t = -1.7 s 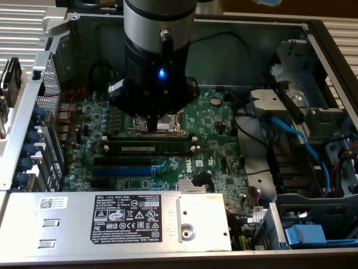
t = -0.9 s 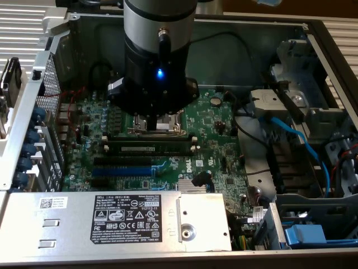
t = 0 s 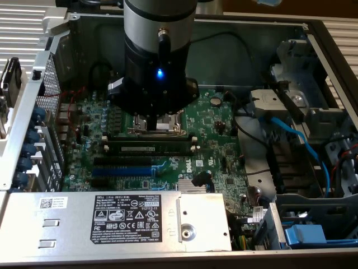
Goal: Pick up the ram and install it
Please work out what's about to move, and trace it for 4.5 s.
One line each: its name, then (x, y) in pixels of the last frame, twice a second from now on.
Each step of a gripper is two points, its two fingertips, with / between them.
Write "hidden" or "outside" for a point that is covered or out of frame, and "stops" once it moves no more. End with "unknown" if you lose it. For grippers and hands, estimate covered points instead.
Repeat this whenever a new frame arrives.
gripper: (152, 126)/(152, 126) (152, 126)/(152, 126) (152, 126)/(151, 126) (151, 127)/(151, 127) (150, 129)/(150, 129) (152, 131)/(152, 131) (157, 131)/(157, 131) (159, 134)/(159, 134) (160, 135)/(160, 135) (163, 134)/(163, 134)

